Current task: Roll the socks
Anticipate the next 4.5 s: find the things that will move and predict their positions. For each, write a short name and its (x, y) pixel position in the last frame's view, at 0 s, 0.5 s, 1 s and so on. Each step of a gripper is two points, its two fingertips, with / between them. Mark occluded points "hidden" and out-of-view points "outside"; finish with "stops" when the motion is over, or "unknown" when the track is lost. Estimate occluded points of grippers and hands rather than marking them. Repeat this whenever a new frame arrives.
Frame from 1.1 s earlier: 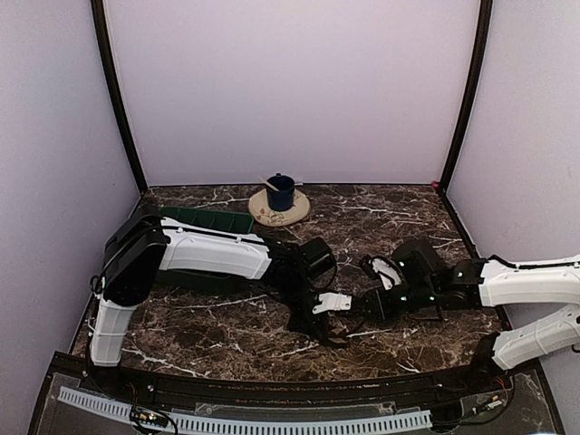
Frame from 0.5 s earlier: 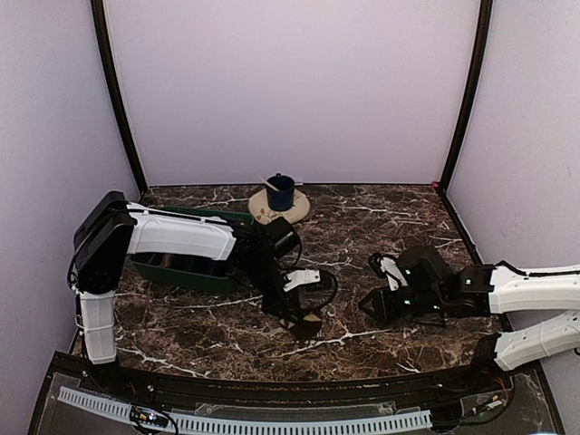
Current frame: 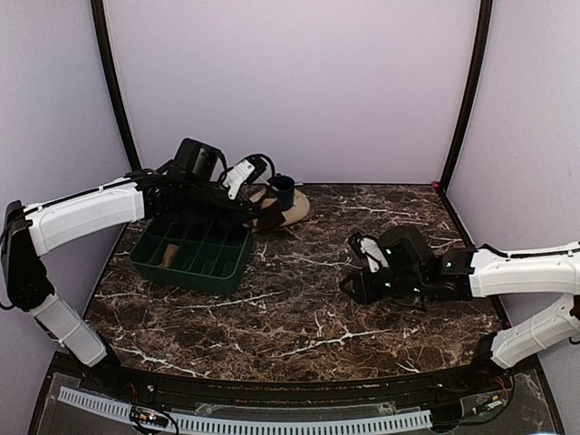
brown argyle rolled sock: (267, 216) (221, 221) (180, 238) (176, 252) (187, 260) stops
robot's left gripper: (257, 211)/(259, 213) (191, 201)/(194, 201) (176, 229)/(178, 230) (179, 245)/(181, 246) (188, 258)/(190, 259) (187, 259)/(190, 260) (188, 263)/(190, 263) (181, 254)/(196, 256) (164, 202)/(181, 201) (137, 193)/(158, 192)
robot's right gripper: (340, 286)/(353, 282) (317, 268)/(329, 264) (311, 265)/(323, 260) (309, 263)/(321, 259) (309, 264)/(321, 259) (309, 264)/(321, 259) (304, 263)/(316, 259) (299, 263)/(312, 258) (301, 251)/(316, 246) (379, 217)/(404, 218)

